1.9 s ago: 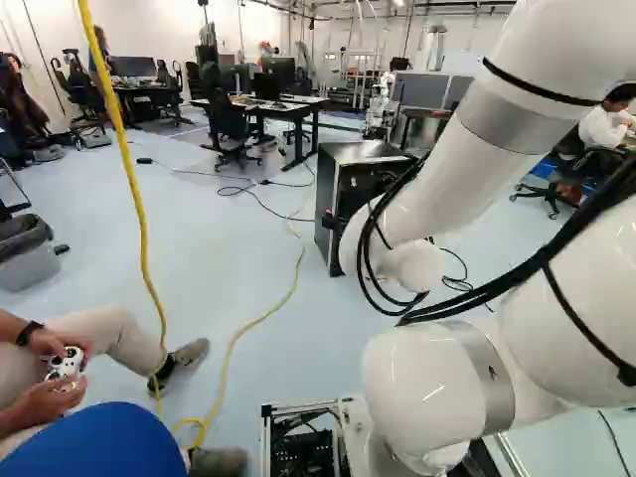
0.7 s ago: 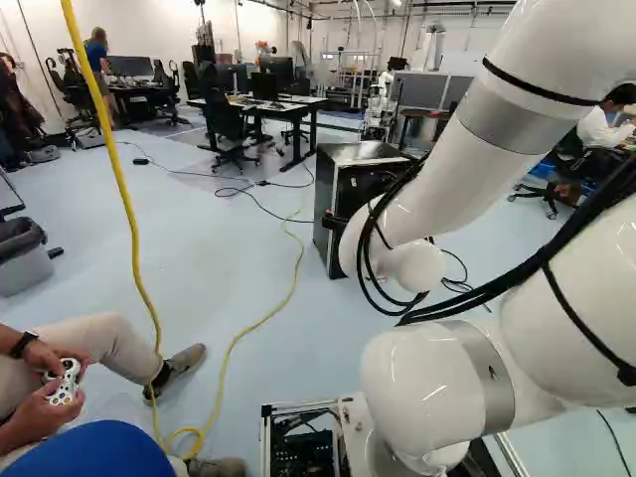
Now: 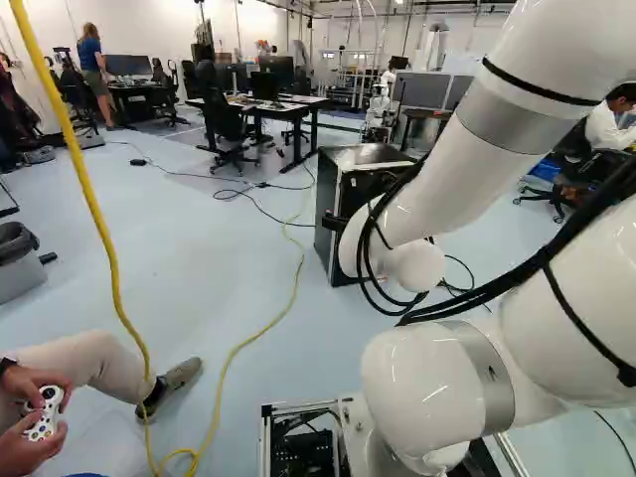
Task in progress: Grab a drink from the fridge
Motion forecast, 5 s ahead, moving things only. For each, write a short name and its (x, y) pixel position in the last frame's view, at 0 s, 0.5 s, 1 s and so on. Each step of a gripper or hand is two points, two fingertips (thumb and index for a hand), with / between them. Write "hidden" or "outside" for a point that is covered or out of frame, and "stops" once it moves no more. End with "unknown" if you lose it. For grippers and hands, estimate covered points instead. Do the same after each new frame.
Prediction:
black mini fridge door: (374, 226) (374, 230) (374, 236) (373, 240) (379, 245) (384, 249) (383, 252) stops
human hand on the left: (41, 404)/(67, 396) (19, 425)/(46, 418) (0, 444)/(23, 442) outside outside outside outside outside outside outside outside
human hand on the right: (40, 414)/(64, 424) (21, 436)/(44, 446) (0, 464)/(19, 471) outside outside outside outside outside outside outside outside
robot's right gripper: (329, 214)/(372, 213) (329, 214)/(372, 213) (329, 214)/(372, 213) (329, 214)/(372, 213) (329, 214)/(372, 213) (329, 214)/(372, 213) (329, 214)/(372, 213) (329, 214)/(372, 213) (329, 214)/(372, 213) (327, 208)/(369, 208) (323, 198)/(364, 200)

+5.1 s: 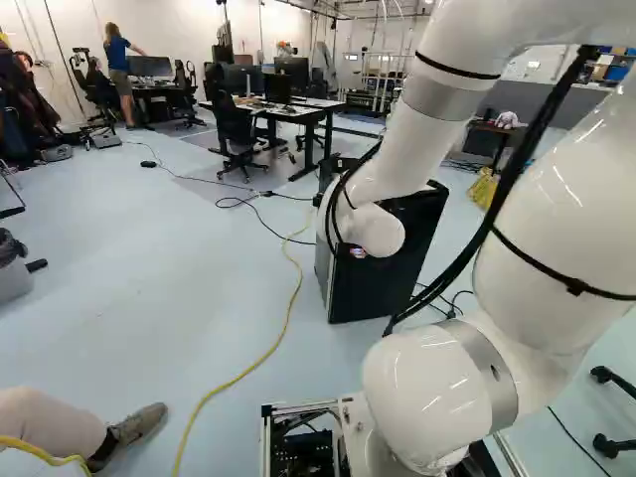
robot's right gripper: (322, 197)/(363, 200) (321, 196)/(359, 202) (326, 199)/(364, 207) (333, 201)/(370, 211) (332, 199)/(369, 209) (330, 193)/(366, 204) (330, 198)/(364, 210) (332, 202)/(365, 214) (334, 200)/(366, 213) (338, 201)/(370, 216) (341, 202)/(372, 217)

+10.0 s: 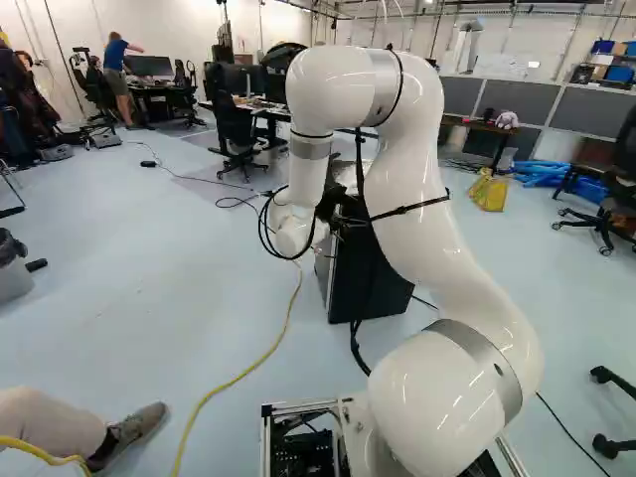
black mini fridge door: (382, 254) (382, 254) (382, 254) (384, 259) (385, 262) (386, 264) (387, 266) (391, 272) (396, 279) (406, 286) (418, 292)
robot's right gripper: (342, 201)/(372, 218) (343, 201)/(373, 218) (344, 202)/(375, 219) (347, 204)/(377, 222) (350, 207)/(381, 225) (355, 211)/(387, 229) (364, 216)/(396, 236) (374, 225)/(409, 245) (386, 235)/(424, 256) (406, 244)/(447, 267) (431, 253)/(475, 280)

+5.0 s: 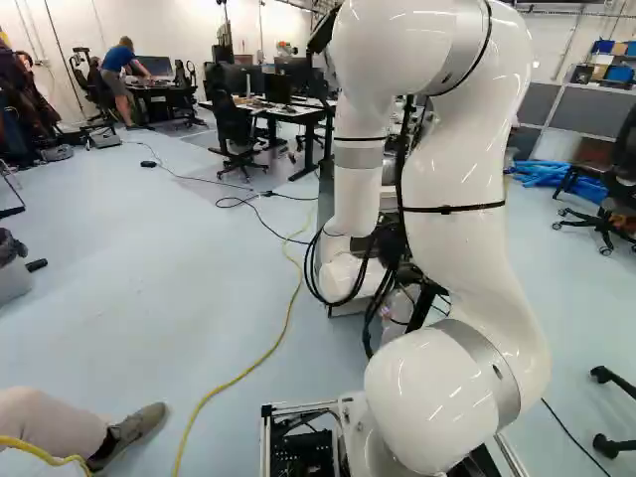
black mini fridge door: (418, 292) (434, 294) (450, 295) (462, 292) (473, 288) (478, 285) stops
robot's right gripper: (431, 253)/(475, 280) (457, 257)/(497, 290) (482, 259)/(516, 297) (505, 259)/(531, 299) (526, 258)/(545, 299) (544, 257)/(557, 297) (548, 262)/(566, 304) (530, 251)/(565, 291) (499, 243)/(545, 276) (462, 237)/(511, 263) (424, 239)/(472, 256)

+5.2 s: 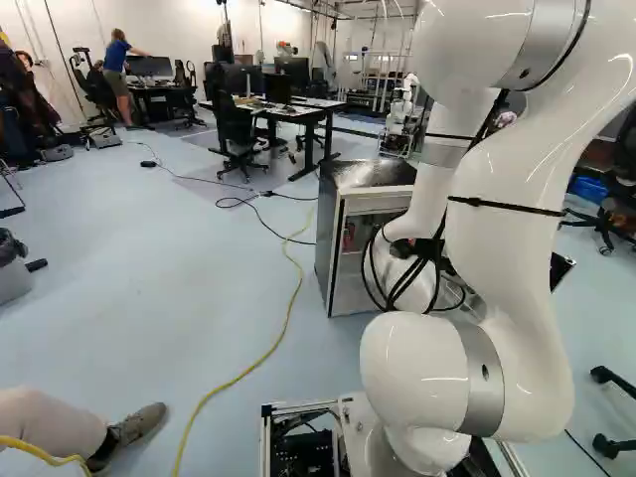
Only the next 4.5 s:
human hand on the left: outside outside outside outside outside outside outside (0, 468)/(18, 467) (0, 470)/(30, 467) (2, 472)/(37, 466)
robot's right gripper: (413, 240)/(458, 255) (392, 243)/(432, 253) (378, 248)/(414, 255) (367, 255)/(400, 259) (363, 254)/(394, 256) (360, 249)/(390, 250) (358, 247)/(388, 247) (358, 245)/(387, 245) stops

